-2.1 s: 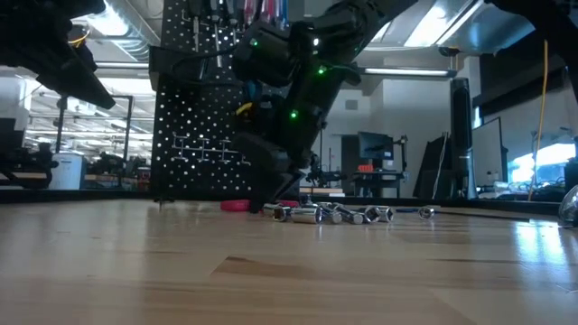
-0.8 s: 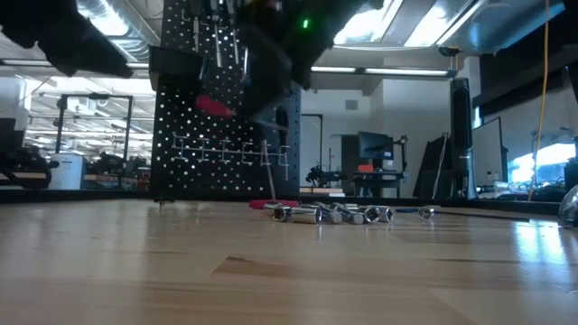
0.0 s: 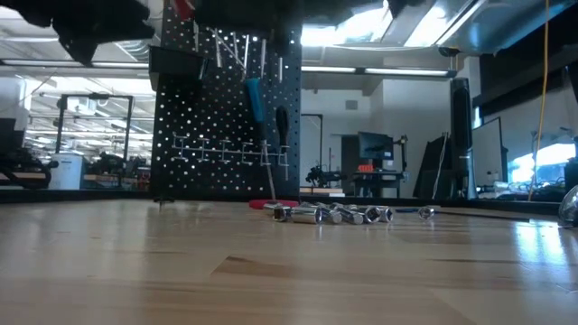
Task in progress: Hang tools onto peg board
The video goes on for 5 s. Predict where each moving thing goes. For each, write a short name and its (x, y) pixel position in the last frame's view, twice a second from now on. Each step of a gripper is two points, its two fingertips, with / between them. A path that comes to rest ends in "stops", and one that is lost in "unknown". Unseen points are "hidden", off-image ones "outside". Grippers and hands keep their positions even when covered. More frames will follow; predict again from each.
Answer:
small red T-handle hex key: (199, 23) (235, 14) hidden hidden hidden hidden (200, 14) (204, 18) (201, 20) (213, 20) (240, 31)
robot's left gripper: (153, 31)/(148, 15) (186, 38)/(187, 23) outside outside outside outside outside outside outside outside (131, 22)/(118, 6)
robot's right gripper: (199, 20)/(199, 20) outside outside outside outside outside outside outside outside outside outside

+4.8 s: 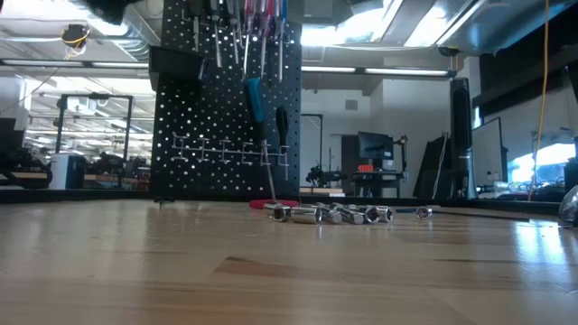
small red T-handle hex key: (238, 14) (243, 57) (245, 84) (245, 95) (246, 106) (247, 116) (247, 138) (247, 147) stops
robot's left gripper: outside (115, 76)/(102, 65) (125, 79)/(115, 70) stops
robot's right gripper: outside (242, 35)/(247, 36) (245, 68)/(250, 69) (242, 87)/(247, 87) (243, 82)/(248, 81) (244, 102)/(248, 101) (246, 115)/(252, 115) (240, 100)/(253, 99) (249, 118)/(260, 113) (278, 162)/(287, 163) (287, 209)/(293, 205)

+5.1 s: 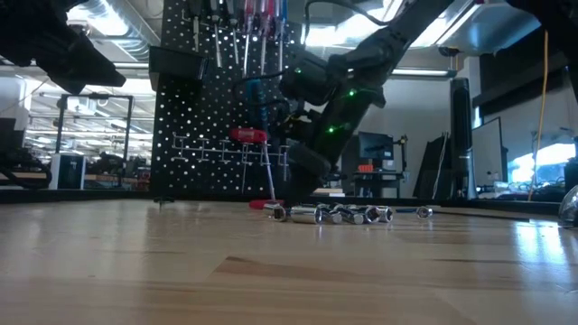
large red T-handle hex key: (274, 205) (271, 204) (268, 203) (266, 196) (269, 201) (271, 203) (271, 203) (271, 203) (271, 203) (247, 206) (215, 211)
robot's left gripper: (124, 81)/(115, 71) (124, 81)/(115, 70) (124, 81)/(115, 70) (125, 81)/(117, 70) (130, 82)/(123, 71) (129, 89)/(122, 79) (128, 109)/(121, 101) stops
robot's right gripper: (287, 212)/(293, 207) (280, 209)/(285, 205) (282, 214)/(284, 212) (274, 167)/(275, 166) (271, 151)/(273, 149) (299, 177)/(307, 175) (287, 164)/(298, 165) (258, 180)/(273, 183) (264, 208)/(279, 209) (235, 208)/(251, 211) (207, 197)/(220, 198)

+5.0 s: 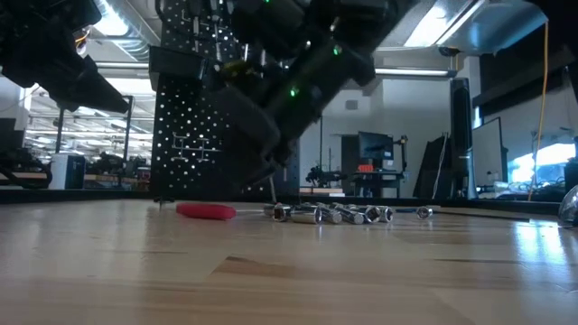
large red T-handle hex key: (215, 211) (215, 211) (199, 204) (183, 197) (169, 185) (169, 168) (181, 195) (172, 214) (172, 214) (175, 214) (178, 205)
robot's left gripper: (128, 108)/(122, 100) (133, 107)/(126, 101) (139, 108)/(133, 102) (138, 107)/(132, 100) (132, 79)/(118, 73) (146, 115)/(130, 123) (170, 163)/(160, 177) (156, 182)/(143, 194) (154, 185)/(140, 197) (152, 186)/(139, 198) (141, 168)/(125, 180)
robot's right gripper: (207, 197)/(220, 198) (218, 206)/(233, 203) (210, 229)/(222, 226) (211, 216)/(217, 214) (190, 173)/(196, 173) (184, 141)/(191, 143) (184, 139)/(187, 140) (186, 168)/(194, 170) (193, 207)/(196, 200) (189, 237)/(188, 235) (188, 214)/(188, 214)

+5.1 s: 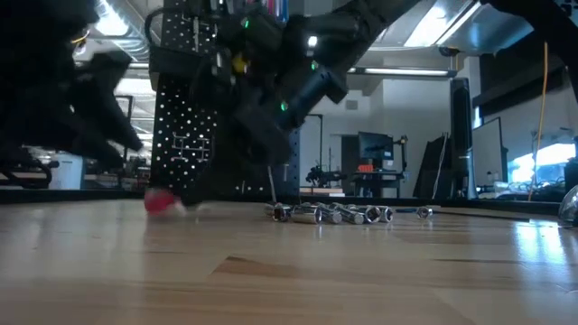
large red T-handle hex key: (179, 202) (179, 115) (208, 107) (232, 85) (237, 24) (251, 16) (284, 5) (276, 4) (270, 3) (270, 5) (250, 9)
robot's left gripper: (141, 150)/(126, 161) (130, 97)/(120, 99) (134, 88)/(126, 87) (136, 91)/(128, 88) (144, 79)/(136, 74) (162, 59)/(154, 50) outside outside outside outside outside
robot's right gripper: (188, 201)/(188, 201) (185, 118)/(185, 118) (231, 72)/(231, 72) (237, 82)/(237, 82) (236, 27)/(236, 27) (232, 2)/(232, 2) outside outside outside outside outside

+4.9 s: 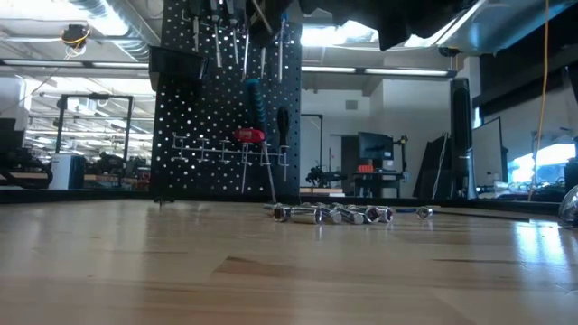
large red T-handle hex key: (258, 9) (215, 9) (196, 19) (192, 30) (191, 29) (188, 29) (189, 32) (182, 27) (203, 51) (213, 73) (227, 83)
robot's left gripper: outside outside outside outside outside outside outside (186, 3)/outside (138, 17)/outside (116, 38)/(99, 15) (121, 37)/(105, 16)
robot's right gripper: outside outside outside outside outside outside outside outside (210, 15)/(214, 19) (225, 60)/(230, 63) (235, 68)/(240, 71)

